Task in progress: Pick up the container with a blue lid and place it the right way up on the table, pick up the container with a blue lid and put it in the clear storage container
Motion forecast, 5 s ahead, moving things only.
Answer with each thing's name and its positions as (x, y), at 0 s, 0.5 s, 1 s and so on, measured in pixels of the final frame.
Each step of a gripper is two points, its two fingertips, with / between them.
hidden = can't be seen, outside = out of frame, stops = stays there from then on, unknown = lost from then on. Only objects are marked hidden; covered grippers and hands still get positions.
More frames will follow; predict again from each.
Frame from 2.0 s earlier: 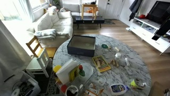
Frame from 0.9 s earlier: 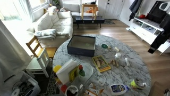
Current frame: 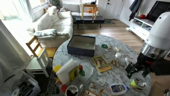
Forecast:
white bottle with blue lid: (119, 89) (119, 89) (119, 89) (119, 89) (119, 89) (119, 89) (116, 86) (114, 86) (113, 85) stops
gripper: (143, 76)/(129, 77) (142, 81)/(127, 80) (132, 86)/(118, 82) (134, 87)/(120, 82) (131, 91)/(119, 83) (127, 91)/(118, 82) (122, 90)/(114, 80) (118, 86)/(111, 77) (119, 84)/(110, 76) (122, 84)/(112, 78) (119, 84)/(110, 78)

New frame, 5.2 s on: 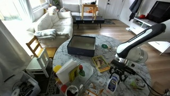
white bottle with blue lid: (113, 84) (110, 83) (111, 80) (115, 77) (118, 76) (119, 76) hidden hidden hidden hidden (117, 76)
gripper: (118, 84)/(111, 79) (116, 81)/(112, 78) (118, 78)/(113, 75) (122, 73)/(117, 70) (126, 70)/(121, 67) (127, 70)/(122, 67) (125, 69)/(120, 66) (127, 71)/(119, 66) (129, 70)/(119, 64) (126, 70)/(116, 64) (125, 74)/(115, 67)

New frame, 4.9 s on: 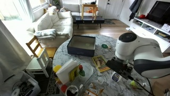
white bottle with blue lid: (117, 76) (117, 76) (117, 76) (114, 74) (111, 71) (105, 68) (98, 70) (89, 76) (84, 78) hidden hidden
gripper: (125, 73)/(115, 66) (125, 76)/(115, 69) (124, 77)/(114, 71) (121, 76)/(113, 71) (115, 70)/(106, 66) (113, 68)/(104, 64) (105, 67)/(95, 65) (96, 74)/(85, 72) (90, 74)/(80, 73) (85, 76)/(75, 75) (82, 77)/(73, 75)

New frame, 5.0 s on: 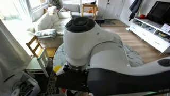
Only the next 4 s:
gripper: (82, 77)/(73, 75) (82, 80)/(73, 78) (84, 81)/(75, 79) (83, 81)/(74, 78) (83, 78)/(71, 73) (82, 68)/(69, 64) (88, 60)/(73, 59) (96, 62)/(82, 66) (111, 51)/(101, 56)

